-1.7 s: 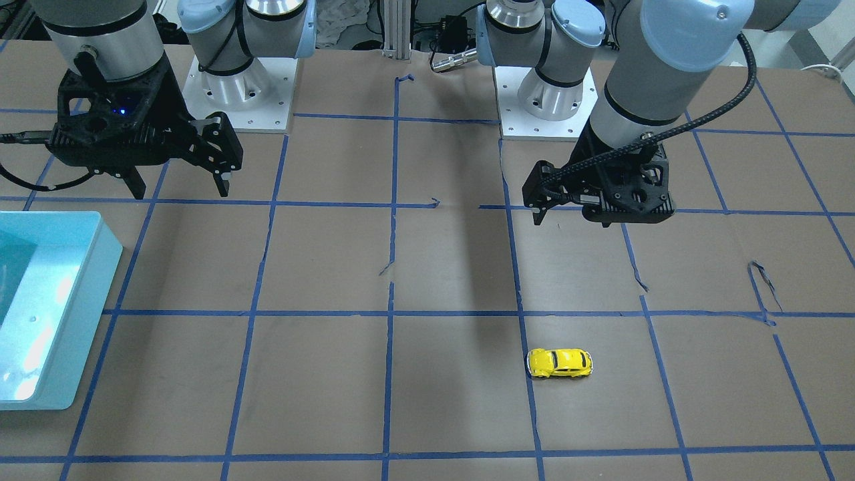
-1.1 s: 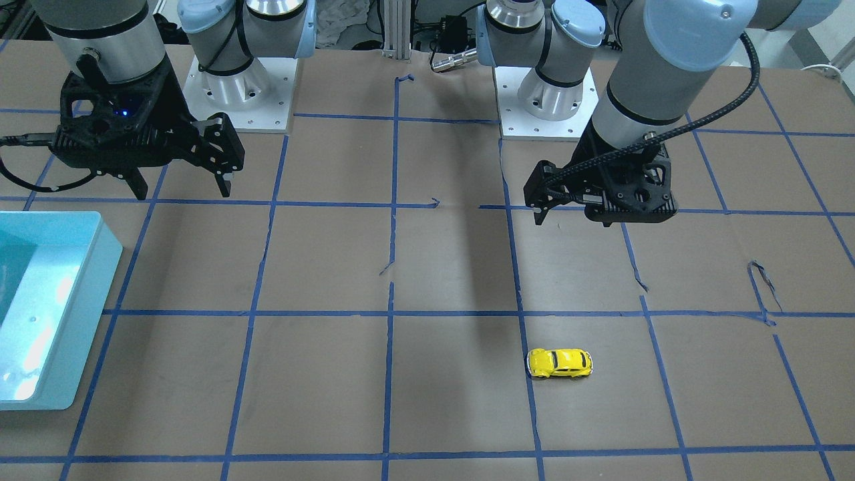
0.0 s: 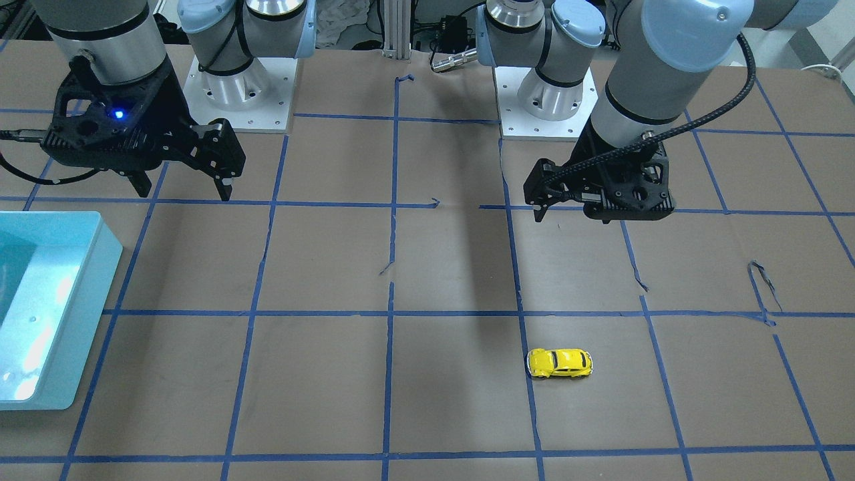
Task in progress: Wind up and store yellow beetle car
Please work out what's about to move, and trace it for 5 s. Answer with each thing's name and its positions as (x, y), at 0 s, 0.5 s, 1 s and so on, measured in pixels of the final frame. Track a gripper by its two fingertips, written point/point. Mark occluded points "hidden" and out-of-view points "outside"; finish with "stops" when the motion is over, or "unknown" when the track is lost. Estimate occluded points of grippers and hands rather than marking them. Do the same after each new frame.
robot's left gripper: (599, 218)/(539, 217) (599, 218)/(538, 217) (599, 218)/(538, 217) (605, 216)/(544, 215) (605, 216)/(544, 216) (604, 217)/(545, 226) (606, 224)/(559, 250) (604, 236)/(579, 279) (581, 272)/(575, 322) (568, 324)/(569, 374) (567, 333)/(571, 383)

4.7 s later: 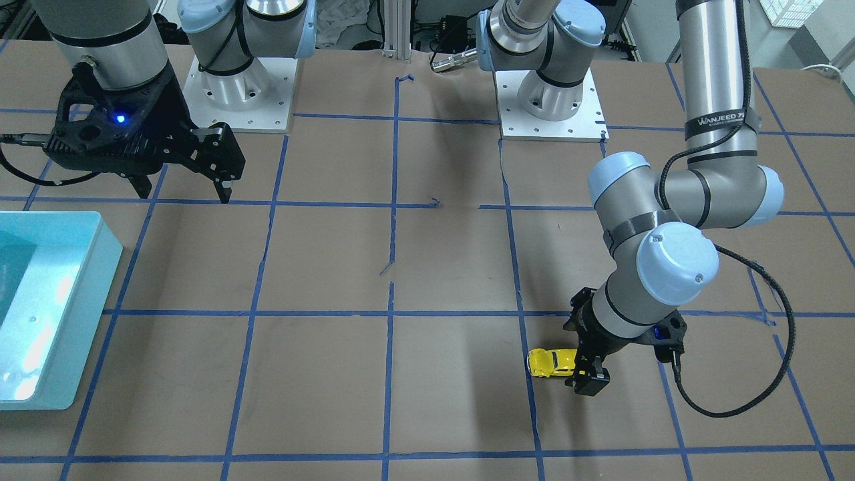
yellow toy beetle car: (560, 363) (560, 363) (560, 363) (560, 363) (560, 364) (538, 368) (526, 368) (531, 369) (543, 371) (558, 373) (572, 374)
robot's left gripper: (567, 330)/(570, 381) (565, 333)/(570, 383) (560, 334)/(565, 383) (558, 338)/(563, 380) (561, 351)/(563, 375) (542, 357)/(545, 381) (521, 357)/(523, 381) (527, 358)/(529, 382) (543, 360)/(545, 383) (558, 362)/(562, 386) (572, 364)/(576, 387)

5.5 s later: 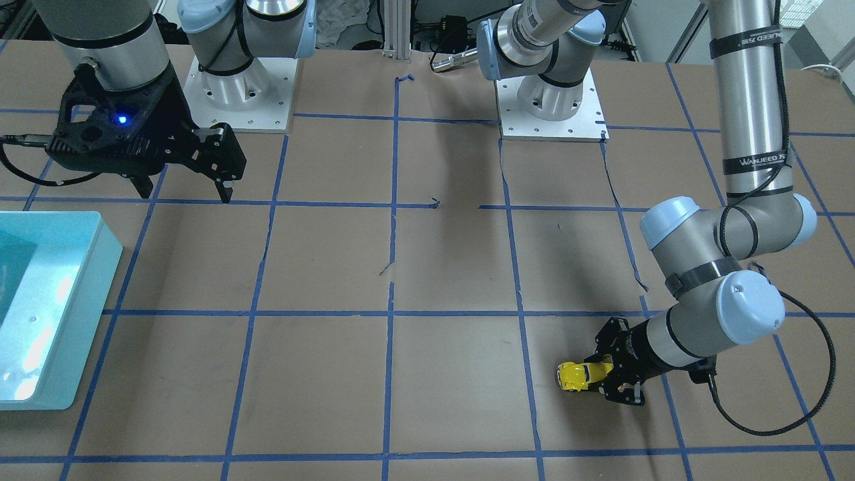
yellow toy beetle car: (588, 375) (584, 375) (528, 375) (374, 374) (217, 372) (162, 371) (128, 370) (116, 370) stops
robot's left gripper: (587, 363)/(592, 387) (587, 362)/(591, 385) (588, 351)/(597, 396) (609, 334)/(613, 385) (684, 297)/(651, 338) (671, 257)/(613, 278) (639, 222)/(572, 229) (600, 204)/(536, 201) (588, 175)/(526, 167) (594, 168)/(533, 159) (591, 170)/(531, 162)
robot's right gripper: (226, 197)/(153, 193) (226, 197)/(153, 193) (226, 197)/(153, 193) (226, 197)/(153, 193) (226, 197)/(153, 193) (226, 197)/(153, 193) (224, 197)/(151, 193) (226, 208)/(155, 204) (238, 275)/(173, 273) (247, 292)/(183, 306) (235, 279)/(190, 325)

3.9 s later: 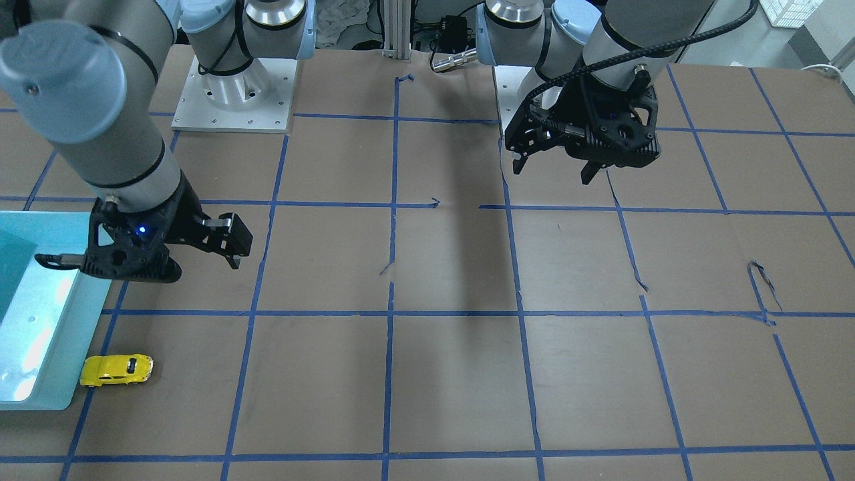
yellow toy beetle car: (116, 370) (116, 370) (116, 370) (116, 370) (116, 370) (116, 370) (116, 371) (116, 372) (116, 373) (120, 370) (130, 359)
robot's left gripper: (582, 181)/(520, 173) (596, 169)/(534, 160) (591, 168)/(531, 159) (592, 181)/(531, 174) (591, 183)/(531, 176) (592, 181)/(532, 175) (591, 181)/(531, 174) (592, 183)/(533, 176) (587, 184)/(529, 173) (596, 182)/(537, 177) (600, 181)/(541, 180)
robot's right gripper: (235, 258)/(169, 255) (244, 294)/(180, 300) (243, 279)/(191, 319) (206, 293)/(181, 348) (146, 323)/(131, 380) (121, 334)/(115, 389) (117, 334)/(112, 387) (123, 338)/(117, 387) (130, 353)/(126, 383) (128, 357)/(124, 383) (144, 344)/(142, 371)

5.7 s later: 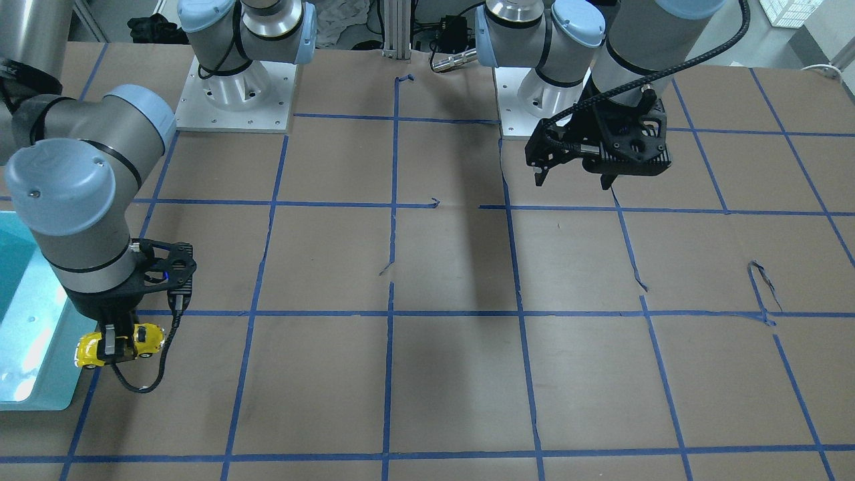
yellow toy beetle car: (120, 345) (47, 339) (21, 328) (2, 317) (4, 318) (13, 318) (23, 317) stops
robot's right gripper: (132, 327)/(129, 353) (56, 323)/(52, 351) outside outside (1, 306)/outside (22, 304)/(17, 328) (28, 305)/(24, 330) (14, 292)/(2, 340) outside outside outside

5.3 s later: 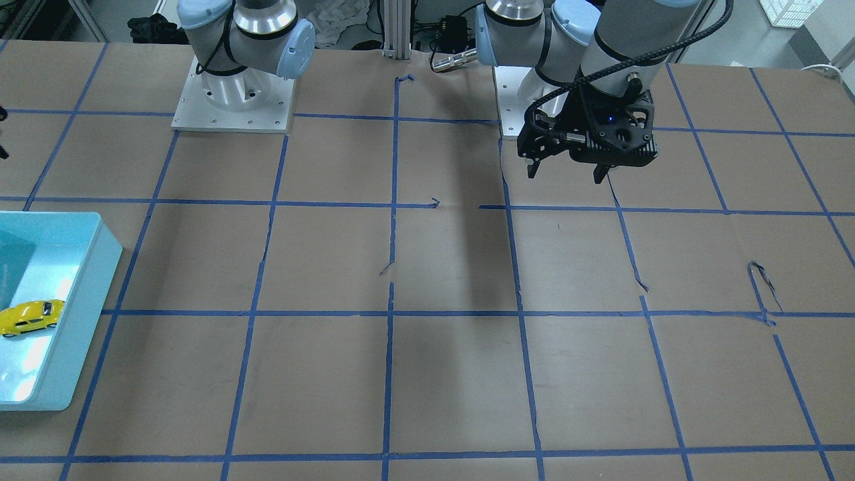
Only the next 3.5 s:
robot's right gripper: (2, 159)/outside (145, 148)/(75, 189) (202, 150)/(120, 168) (220, 142)/(143, 142) (225, 141)/(149, 140) (220, 153)/(143, 151) stops

